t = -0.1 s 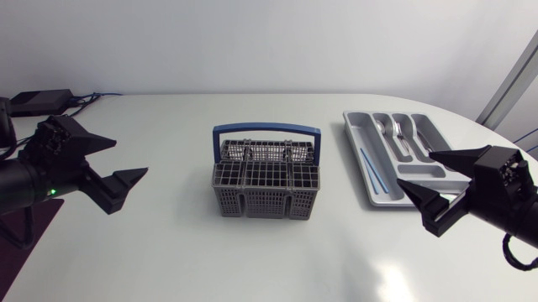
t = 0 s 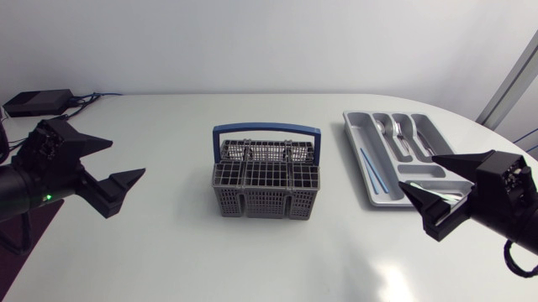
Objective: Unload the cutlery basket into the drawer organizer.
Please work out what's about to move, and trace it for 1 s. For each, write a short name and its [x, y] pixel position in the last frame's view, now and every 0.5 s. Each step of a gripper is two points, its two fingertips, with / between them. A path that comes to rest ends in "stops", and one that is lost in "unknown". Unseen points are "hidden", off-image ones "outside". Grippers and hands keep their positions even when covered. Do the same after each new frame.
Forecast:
robot's left gripper: [116, 149]/[149, 178] [97, 161]/[136, 184] [83, 170]/[128, 186]
robot's right gripper: [396, 185]/[431, 159] [408, 190]/[453, 170] [417, 189]/[466, 182]

